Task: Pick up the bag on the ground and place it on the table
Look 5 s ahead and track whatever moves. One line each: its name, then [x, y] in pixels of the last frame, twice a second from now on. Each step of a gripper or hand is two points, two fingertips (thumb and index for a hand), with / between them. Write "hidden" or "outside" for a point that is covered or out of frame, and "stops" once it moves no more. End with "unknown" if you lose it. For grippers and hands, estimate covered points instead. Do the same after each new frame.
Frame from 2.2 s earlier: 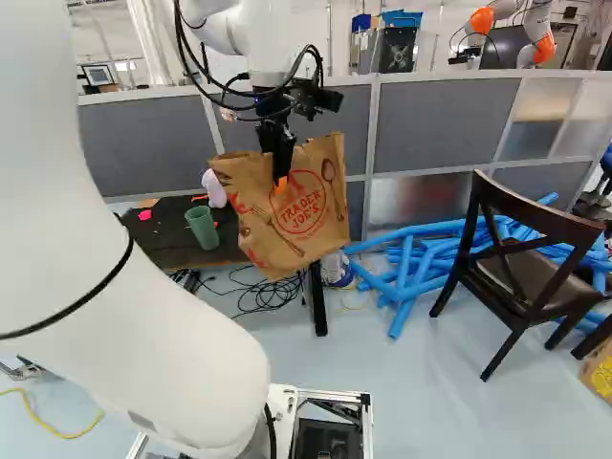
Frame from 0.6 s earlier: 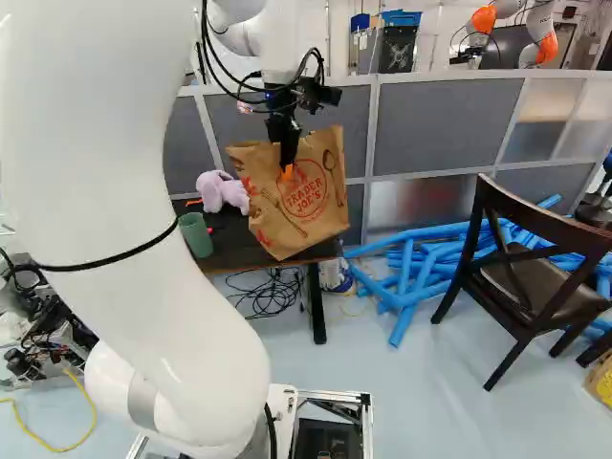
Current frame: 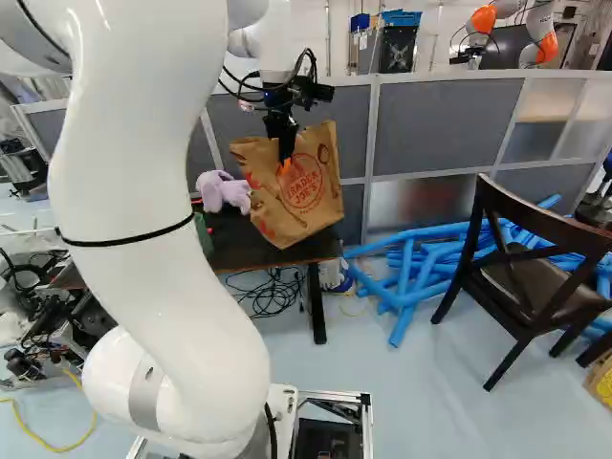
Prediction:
brown paper bag: [291, 183] [287, 178] [284, 173] [279, 179] [274, 186] [274, 192] [274, 197] stops
robot gripper: [282, 171]/[285, 174] [278, 167]/[281, 170] [274, 164]/[277, 166] [271, 170]/[274, 172] [267, 177]/[270, 179] [267, 183]/[270, 185] [260, 183]/[275, 187] [245, 177]/[284, 184] [246, 173]/[283, 181] [245, 167]/[280, 173] [242, 160]/[277, 165]

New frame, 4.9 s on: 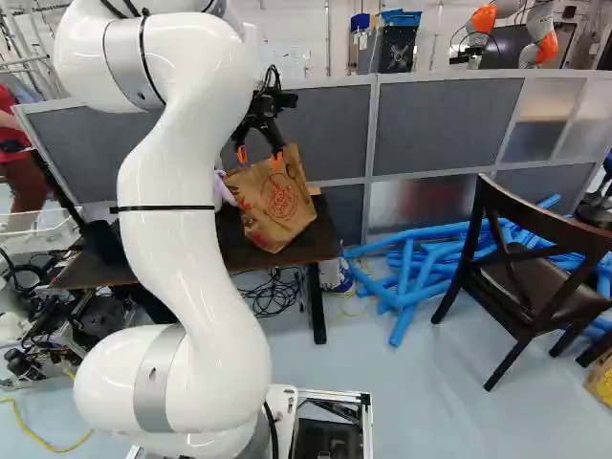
brown paper bag: [274, 198] [274, 198] [274, 198] [276, 194] [281, 189] [286, 183] [291, 176] stops
robot gripper: [243, 163]/[277, 167] [240, 152]/[274, 158] [239, 150]/[274, 156] [239, 150]/[274, 156] [239, 150]/[274, 156] [239, 150]/[274, 156] [239, 150]/[274, 156] [239, 150]/[274, 156] [240, 151]/[275, 157] stops

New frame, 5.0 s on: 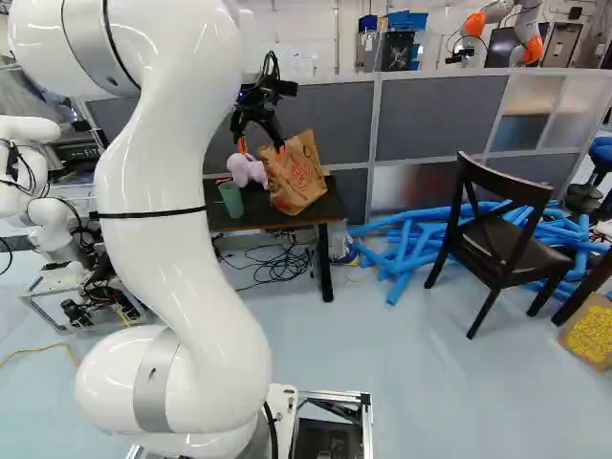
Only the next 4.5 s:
robot gripper: [243, 154]/[279, 161] [249, 161]/[286, 169] [255, 167]/[292, 177] [261, 174]/[298, 186] [267, 182]/[304, 192] [272, 191]/[309, 200] [274, 200]/[312, 207] [273, 209]/[312, 215] [270, 215]/[311, 220] [269, 219]/[311, 224]
hand on the left: outside outside outside outside outside outside [221, 38]/[218, 35] [232, 35]/[229, 32] [236, 32]/[235, 26] outside

